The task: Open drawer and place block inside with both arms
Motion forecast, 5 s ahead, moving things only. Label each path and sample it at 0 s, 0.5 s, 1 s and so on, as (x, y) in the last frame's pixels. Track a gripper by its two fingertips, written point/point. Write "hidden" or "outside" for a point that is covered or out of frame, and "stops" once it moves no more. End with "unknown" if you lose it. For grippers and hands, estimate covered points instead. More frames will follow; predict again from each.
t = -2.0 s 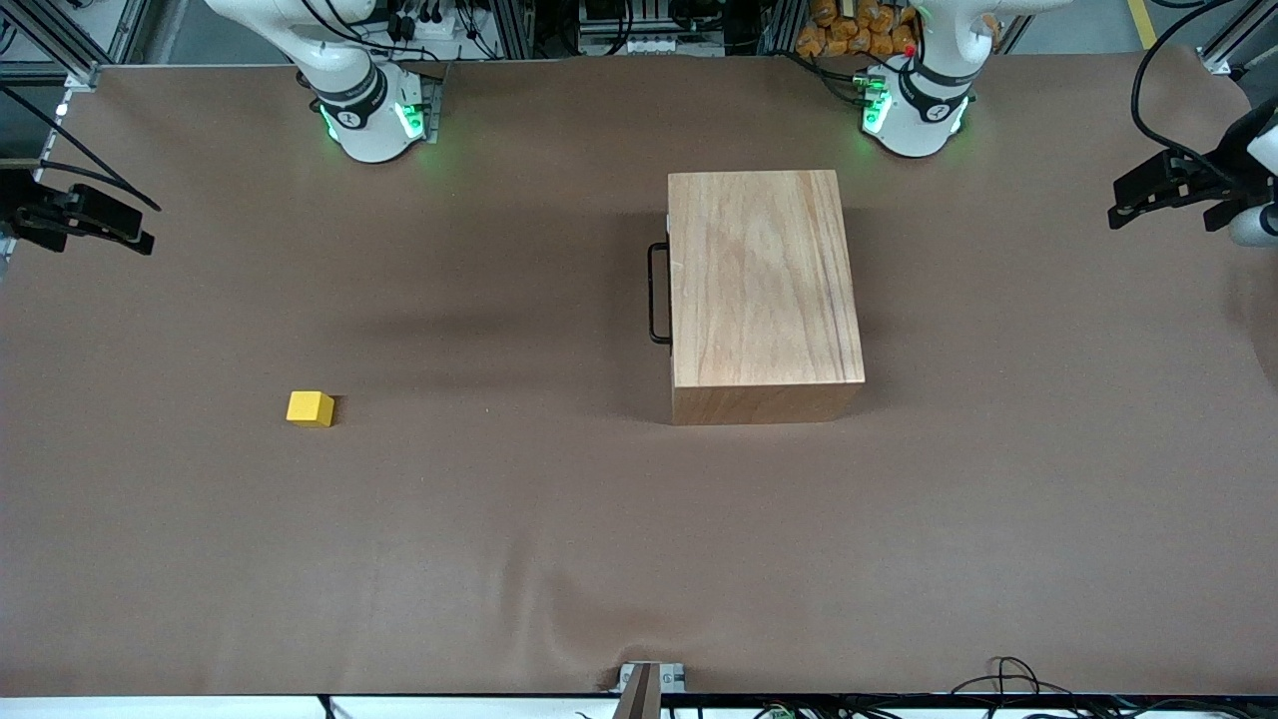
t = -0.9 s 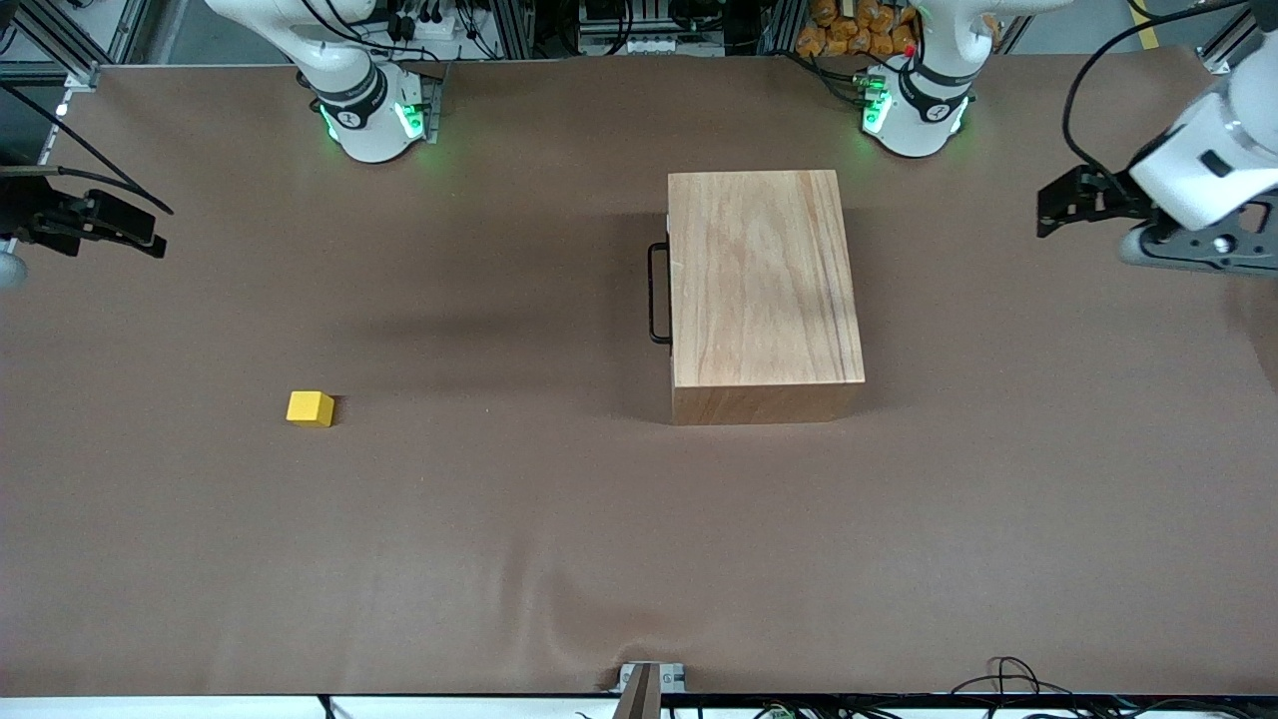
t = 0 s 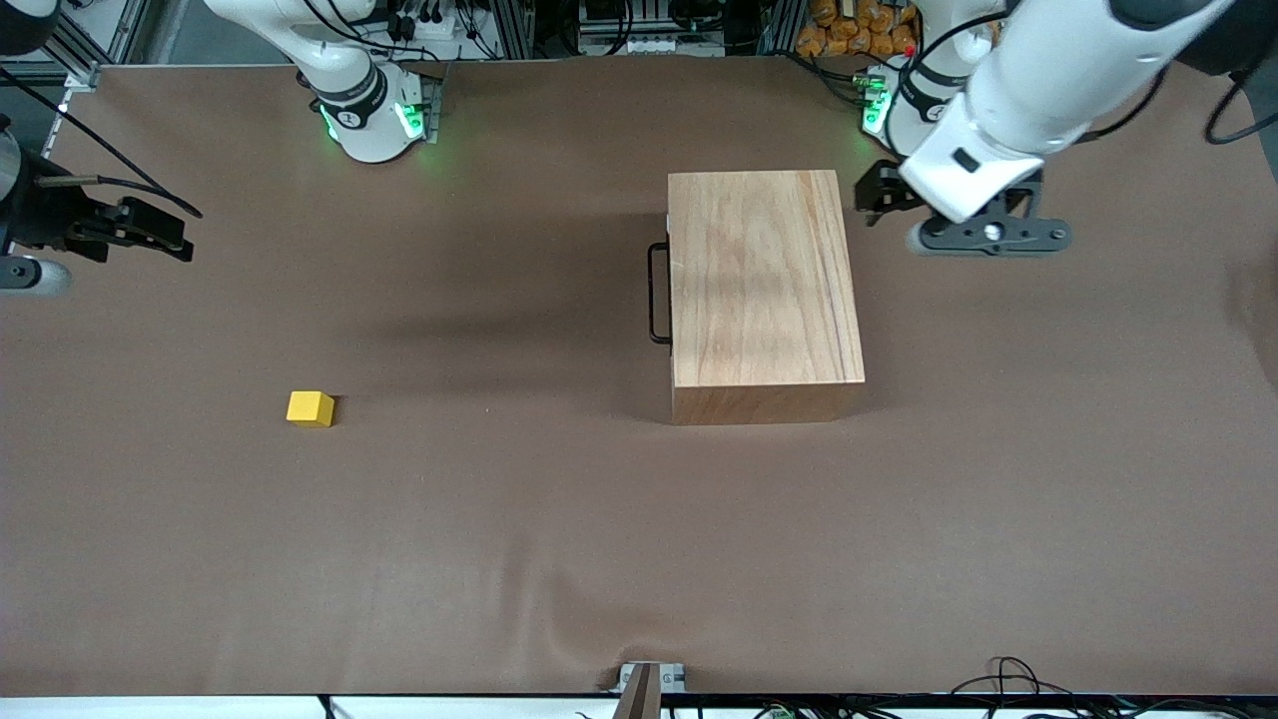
robot's left gripper: (870, 218)/(951, 219) (741, 230)/(814, 219) (647, 252)/(713, 235) (591, 259)/(652, 241) (587, 272)/(644, 258) (592, 275)/(647, 268) (598, 280)/(652, 273) (602, 283)/(655, 278) (603, 285)/(656, 279) (595, 289)/(648, 284) (583, 289)/(637, 286)
robot's right gripper: (109, 254)/(188, 254) (128, 259)/(205, 258) (123, 265)/(200, 264) (129, 268)/(205, 267) (116, 292)/(188, 297) (128, 291)/(200, 295) (135, 295)/(205, 299) (134, 326)/(201, 331) (171, 358)/(234, 363) (214, 383)/(271, 389) (249, 409)/(302, 414)

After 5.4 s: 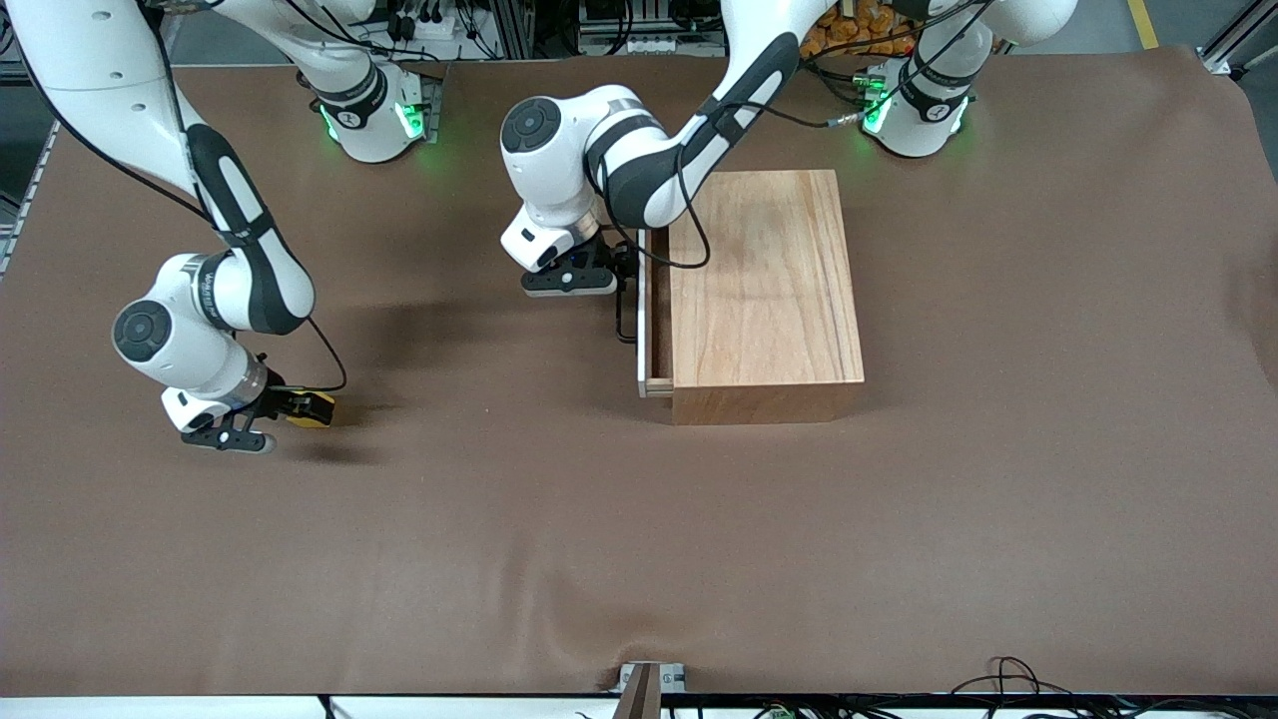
yellow block: (310, 409) (297, 404) (268, 392) (186, 362) (132, 342) (126, 338) (132, 331) (201, 336) (290, 333) (423, 332) (551, 339)
wooden drawer with black handle: (719, 292) (703, 292) (687, 292) (673, 292) (661, 292) stops
robot's left gripper: (565, 286)/(619, 284) (550, 280)/(604, 280) (535, 279)/(590, 281) (524, 275)/(579, 279) (510, 265)/(564, 271) (484, 250)/(540, 260) (464, 232)/(523, 244) (488, 224)/(554, 232) (575, 228)/(648, 233) (675, 246)/(752, 247) (803, 254)/(885, 257)
robot's right gripper: (273, 414)/(323, 419) (289, 412)/(328, 416) (250, 393)/(282, 393) (137, 354)/(175, 347) (124, 349)/(162, 339) (122, 351)/(159, 340) (110, 344)/(147, 331) (188, 348)/(226, 345) (264, 338)/(301, 342) (415, 329)/(453, 336) (548, 335)/(582, 344)

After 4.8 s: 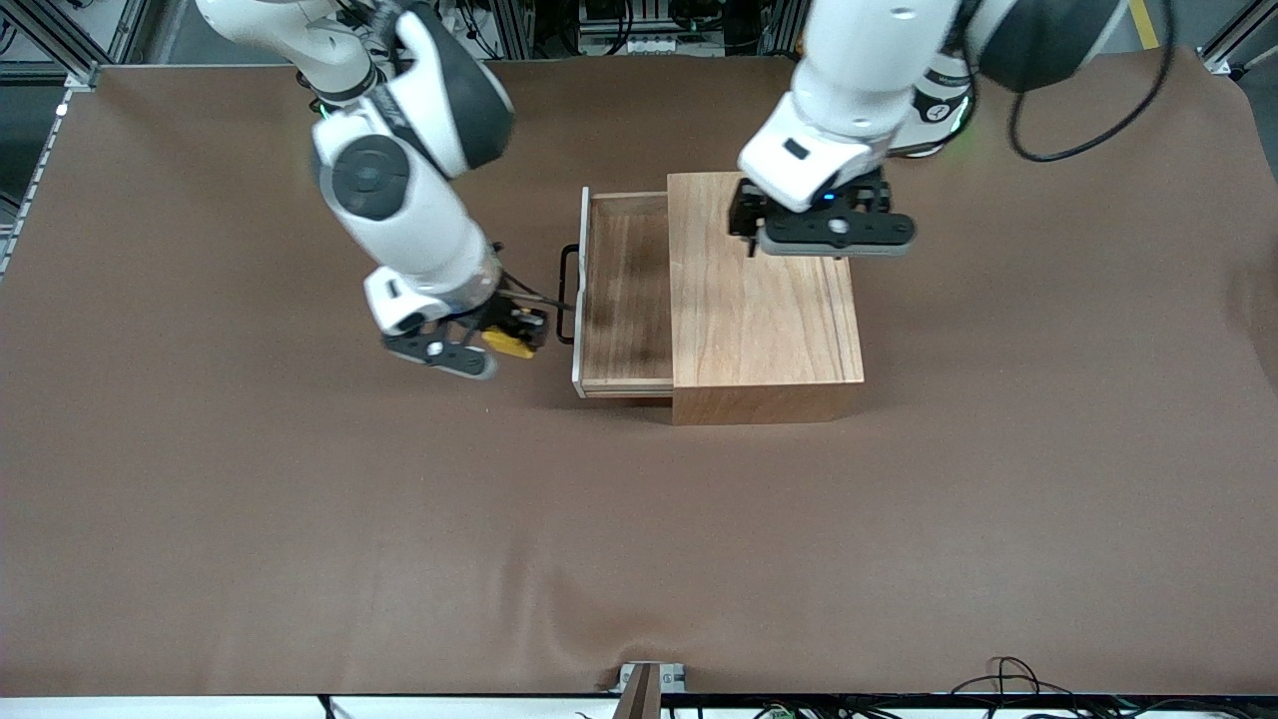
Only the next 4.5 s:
yellow block: (511, 336) (595, 343) hidden hidden (623, 320) stops
robot's left gripper: (746, 250)/(826, 251) (848, 269)/(930, 274) (947, 292)/(1028, 300) (1029, 265)/(1112, 270) (1077, 167)/(1167, 168) (1123, 189)/(1217, 188) (1130, 225)/(1221, 222) stops
robot's right gripper: (492, 335)/(528, 345) (581, 340)/(614, 349) (619, 328)/(652, 333) (605, 323)/(650, 329) (594, 299)/(651, 307) (479, 292)/(546, 301) (328, 314)/(398, 315) (171, 310)/(245, 308) (108, 262)/(183, 265) (98, 206)/(179, 202)

